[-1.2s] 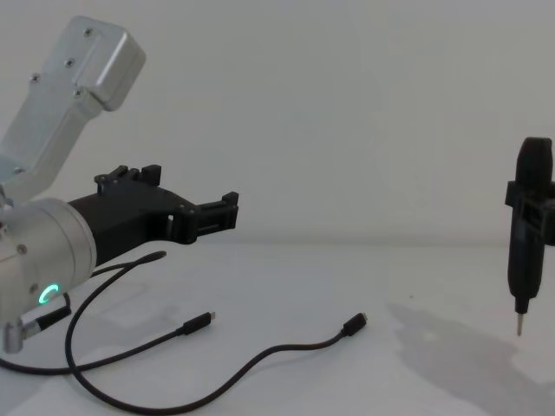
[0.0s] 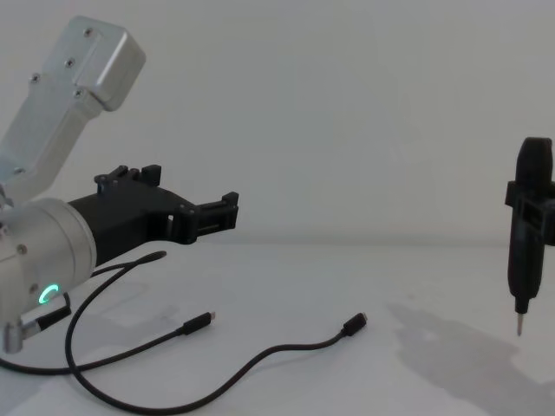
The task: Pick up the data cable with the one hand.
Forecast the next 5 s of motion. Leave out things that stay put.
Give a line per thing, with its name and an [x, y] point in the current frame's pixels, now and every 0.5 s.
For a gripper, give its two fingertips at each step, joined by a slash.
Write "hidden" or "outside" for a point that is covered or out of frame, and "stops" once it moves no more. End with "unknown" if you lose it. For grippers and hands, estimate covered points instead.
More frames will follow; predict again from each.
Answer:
black tester screwdriver: [529, 227] [511, 210] [492, 194] [473, 180] [453, 167] [445, 164] [437, 160] [430, 159] [423, 163] [417, 167] [407, 177]
left gripper: [232, 210]/[153, 176] [252, 227]/[174, 192] [272, 244]/[196, 208] [287, 267]/[211, 228] [298, 294]/[222, 252] [300, 324]/[228, 280] [302, 354]/[234, 307] [299, 370]/[242, 327] [291, 365]/[252, 335] [283, 361]/[263, 344] [278, 358]/[269, 349]
right gripper: [512, 194]/[538, 191] [494, 178]/[521, 176] [477, 162]/[504, 161] [459, 148]/[486, 148] [441, 135]/[467, 136] [435, 132]/[461, 133] [428, 129]/[454, 130] [422, 128]/[447, 130] [415, 133]/[441, 135] [409, 138]/[434, 139] [399, 147]/[424, 149]

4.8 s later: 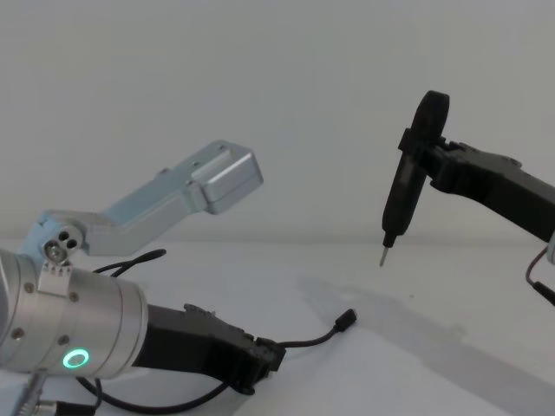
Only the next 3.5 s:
black tester screwdriver: [413, 170] [399, 187] [385, 204] [379, 214] [376, 224] [380, 225] stops
right gripper: [405, 140]/[430, 142] [391, 158]/[416, 159] [377, 175]/[402, 177] [372, 185]/[396, 187] [368, 193]/[392, 195] [371, 197]/[395, 198] stops

